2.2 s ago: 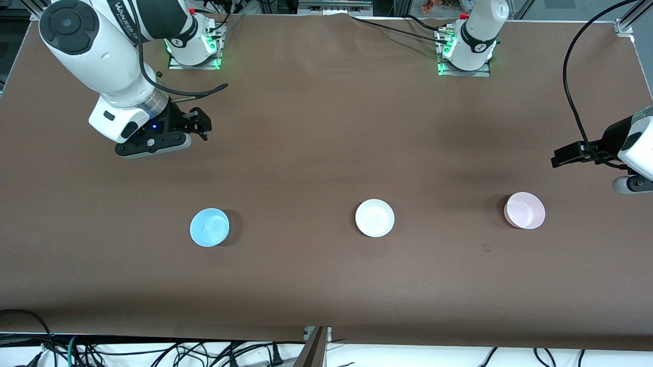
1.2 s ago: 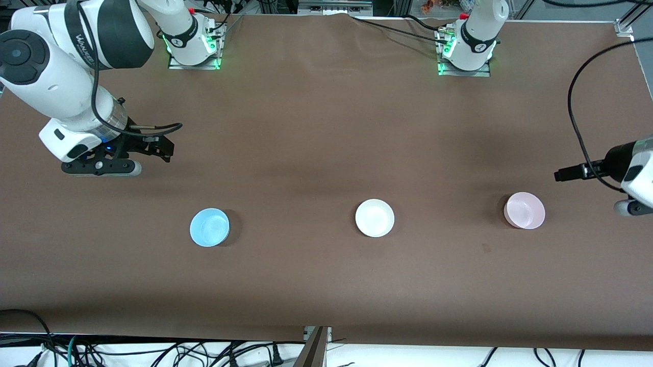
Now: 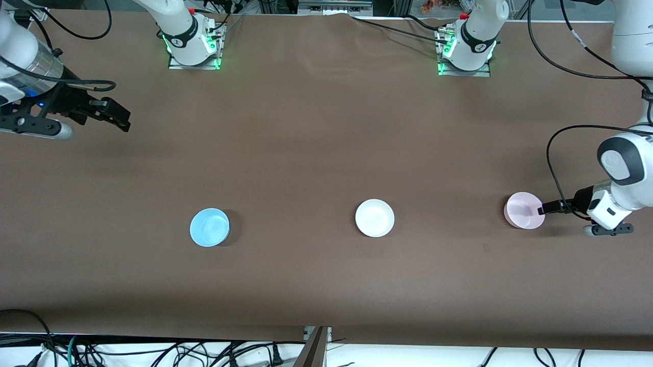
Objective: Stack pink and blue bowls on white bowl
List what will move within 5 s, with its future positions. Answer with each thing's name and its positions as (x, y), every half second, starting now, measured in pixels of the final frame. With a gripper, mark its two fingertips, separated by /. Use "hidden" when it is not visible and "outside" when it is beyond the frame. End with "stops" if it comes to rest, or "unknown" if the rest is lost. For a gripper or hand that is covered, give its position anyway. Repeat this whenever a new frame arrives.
pink bowl: (524, 210) (524, 210) (524, 210) (517, 215) (459, 220) (396, 212) (374, 210) stops
robot's left gripper: (540, 212)/(564, 210) (536, 212)/(552, 211) (538, 211)/(543, 211) (534, 214)/(535, 214) (478, 219)/(478, 219) (412, 212)/(413, 212) (390, 210)/(391, 210) stops
robot's right gripper: (87, 122)/(127, 129) (83, 131)/(122, 138) (108, 141)/(148, 145) (109, 145)/(148, 149) (92, 144)/(130, 150) (93, 150)/(130, 156) (93, 149)/(130, 155) (83, 150)/(120, 157) (88, 153)/(125, 158) (115, 173)/(151, 174) (116, 182)/(153, 183)

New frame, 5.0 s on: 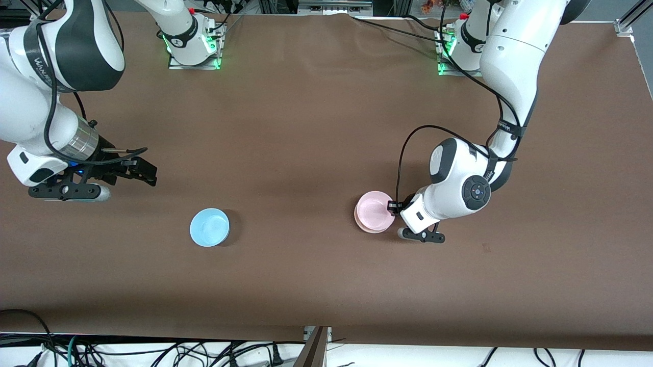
blue bowl: (209, 227) (209, 227) (209, 227) (209, 227) (209, 227) (223, 227) (277, 226) (351, 223) (376, 216) stops
robot's left gripper: (392, 212)/(393, 212) (394, 214)/(394, 214) (390, 216)/(394, 217) (401, 220)/(424, 221) (520, 183)/(553, 180) (549, 155)/(586, 149) stops
robot's right gripper: (116, 182)/(153, 183) (125, 187)/(160, 188) (149, 214)/(180, 213) (168, 226)/(195, 225) (180, 229)/(199, 229) (197, 231)/(197, 231) (257, 219)/(258, 220) (346, 211)/(346, 211) (364, 208)/(364, 208) (368, 197)/(368, 198) (363, 202)/(363, 202)

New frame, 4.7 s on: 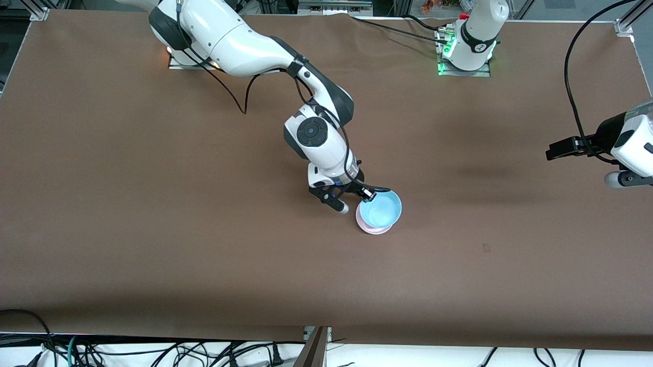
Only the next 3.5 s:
robot's right gripper: (366, 199)/(367, 199) (362, 204)/(362, 204) (361, 206)/(361, 207) (356, 204)/(357, 205) (356, 202)/(357, 203) (347, 202)/(363, 209) (304, 209)/(332, 220) (164, 176)/(200, 181)

